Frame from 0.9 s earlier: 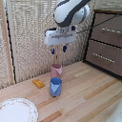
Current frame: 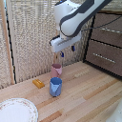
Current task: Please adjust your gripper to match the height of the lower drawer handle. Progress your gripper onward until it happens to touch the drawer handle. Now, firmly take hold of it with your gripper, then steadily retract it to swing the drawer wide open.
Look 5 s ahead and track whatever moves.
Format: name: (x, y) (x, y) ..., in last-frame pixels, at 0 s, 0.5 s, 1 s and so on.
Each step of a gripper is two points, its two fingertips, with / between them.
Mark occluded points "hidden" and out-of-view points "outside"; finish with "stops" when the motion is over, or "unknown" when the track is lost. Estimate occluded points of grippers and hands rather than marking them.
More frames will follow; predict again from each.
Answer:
brown fabric drawer with rope handle: (106, 58) (106, 58) (106, 58) (106, 58) (106, 58) (106, 58) (106, 58) (106, 58) (105, 58) (104, 59) (102, 62)
gripper: (72, 50)/(63, 55) (78, 51)/(69, 58) (81, 52)/(74, 60) (84, 56)/(79, 65) (89, 57)/(84, 66) (94, 55)/(91, 64) (104, 54)/(100, 63) (106, 55)/(102, 63) (105, 58)/(104, 62) (104, 58)/(103, 60) (97, 61)/(97, 63)

